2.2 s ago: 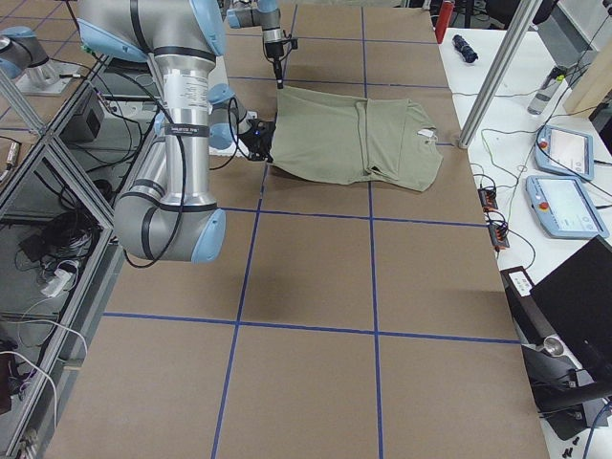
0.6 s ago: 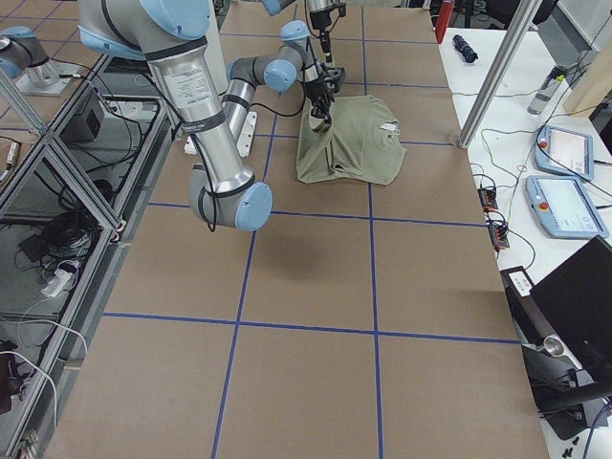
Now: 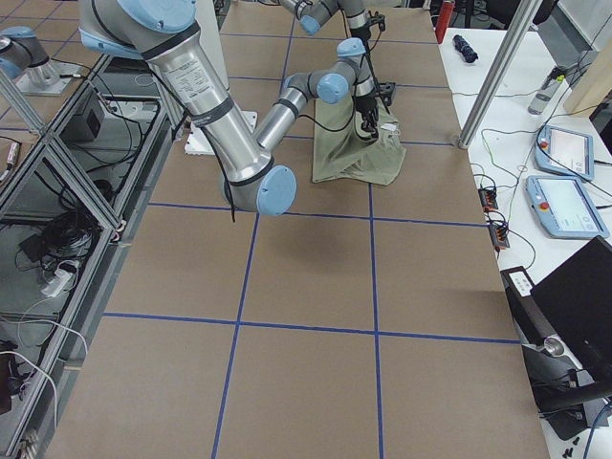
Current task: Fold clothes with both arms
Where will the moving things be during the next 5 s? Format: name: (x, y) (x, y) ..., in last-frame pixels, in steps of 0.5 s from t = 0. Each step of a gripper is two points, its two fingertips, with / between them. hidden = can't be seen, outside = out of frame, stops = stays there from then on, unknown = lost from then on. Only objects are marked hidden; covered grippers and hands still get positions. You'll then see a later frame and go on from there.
robot's left gripper: (370, 71)/(370, 72) (379, 88)/(379, 89) (380, 88)/(380, 90) (373, 77)/(371, 86) (346, 79)/(343, 87) (329, 92)/(328, 99) (323, 97)/(323, 104) (319, 98)/(319, 104) (319, 101)/(319, 103) (321, 95)/(321, 95) (349, 77)/(349, 77)
robot's right gripper: (376, 138)/(376, 138) (395, 159)/(395, 159) (396, 165)/(396, 166) (391, 155)/(390, 167) (386, 148)/(385, 165) stops

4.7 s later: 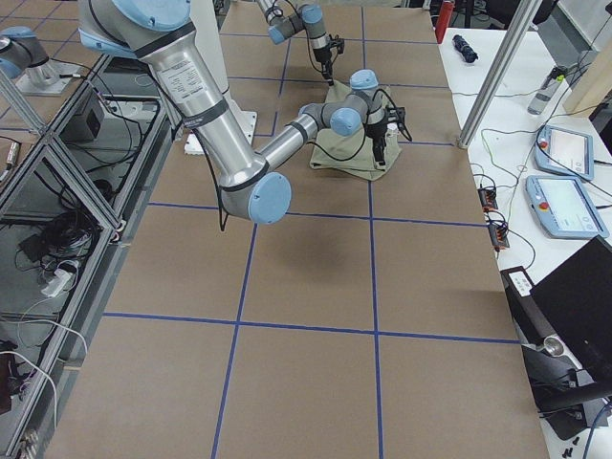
olive green shirt: (355, 134) (366, 124) (377, 113) (382, 108) (382, 108) (382, 108) (382, 108) (382, 108) (382, 108) (376, 112) (361, 124)
robot's left gripper: (330, 88)/(330, 88) (368, 72)/(368, 73) (404, 73)/(404, 74) (409, 70)/(407, 75) (399, 64)/(394, 74) stops
robot's right gripper: (384, 148)/(383, 165) (383, 147)/(382, 164) (382, 145)/(381, 162) (377, 133)/(375, 150) (375, 120)/(370, 135) (369, 126)/(365, 137) (365, 132)/(363, 141) (363, 136)/(362, 142) (363, 140)/(362, 140) (361, 135)/(361, 135) (334, 139)/(334, 139)

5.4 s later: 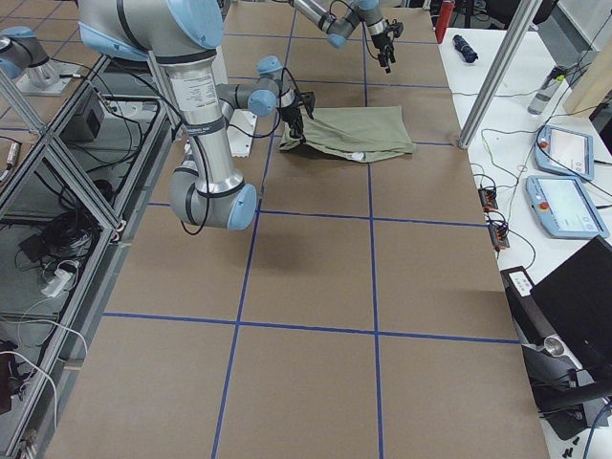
robot's right gripper: (305, 143)/(305, 143) (294, 143)/(294, 143) (299, 133)/(298, 141) (304, 128)/(307, 141) (307, 137)/(309, 147) (308, 143)/(310, 151) (309, 145)/(310, 152) (309, 147)/(312, 153) (310, 154)/(311, 159) (310, 165)/(310, 165) (315, 145)/(316, 151)

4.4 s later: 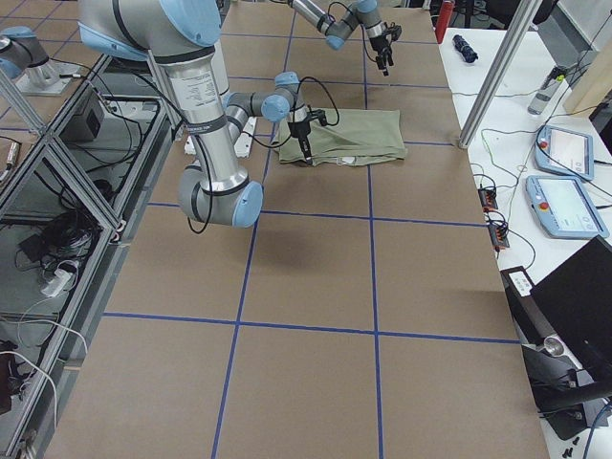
robot's left gripper: (391, 68)/(386, 77) (391, 68)/(386, 78) (390, 69)/(385, 79) (390, 70)/(384, 79) (390, 70)/(384, 79) (390, 70)/(385, 79) (381, 71)/(378, 77) (342, 72)/(341, 75) (306, 88)/(310, 90) (288, 101)/(295, 102) (283, 106)/(290, 108)
robot's right gripper: (310, 164)/(310, 164) (313, 149)/(315, 153) (329, 139)/(331, 146) (334, 147)/(336, 154) (337, 158)/(338, 163) (344, 170)/(345, 174) (334, 137)/(334, 149) (315, 119)/(310, 138) (304, 126)/(295, 144) stops

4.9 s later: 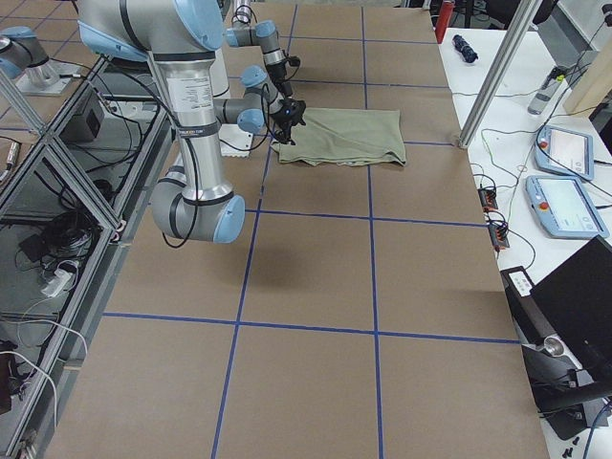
robot's right gripper: (304, 127)/(295, 145) (304, 127)/(295, 145) (302, 127)/(293, 145) (301, 127)/(291, 145) (300, 127)/(291, 145) (300, 127)/(291, 145) (300, 127)/(291, 145) (300, 127)/(290, 145) (297, 127)/(288, 144) (290, 133)/(281, 146) (287, 140)/(278, 153)

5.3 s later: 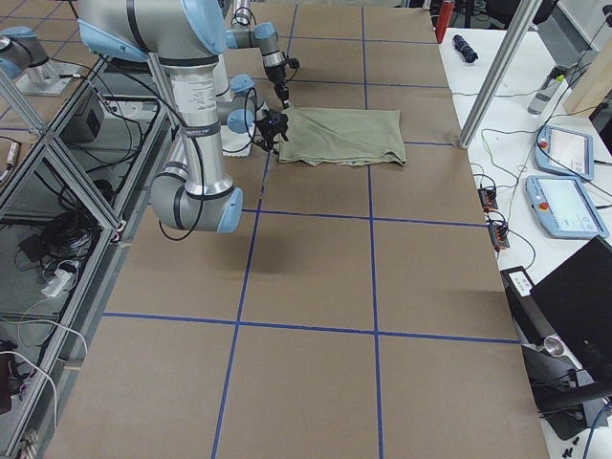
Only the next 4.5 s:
olive green shirt: (341, 137) (341, 137) (341, 137) (332, 133) (324, 130) (318, 129) (320, 132) (323, 134) (325, 135) (328, 137)
robot's left gripper: (287, 111)/(287, 111) (287, 111)/(287, 111) (287, 111)/(287, 111) (287, 110)/(287, 110) (281, 94)/(282, 94) (273, 64)/(273, 64) (286, 73)/(286, 73) (310, 92)/(310, 92) (330, 98)/(330, 98) (340, 106)/(340, 106)
robot's right gripper: (287, 142)/(277, 154) (285, 144)/(276, 155) (283, 148)/(279, 153) (283, 148)/(283, 149) (283, 131)/(282, 132) (269, 107)/(269, 107) (289, 112)/(288, 112) (311, 123)/(310, 124) (327, 128)/(327, 128) (347, 140)/(346, 141)

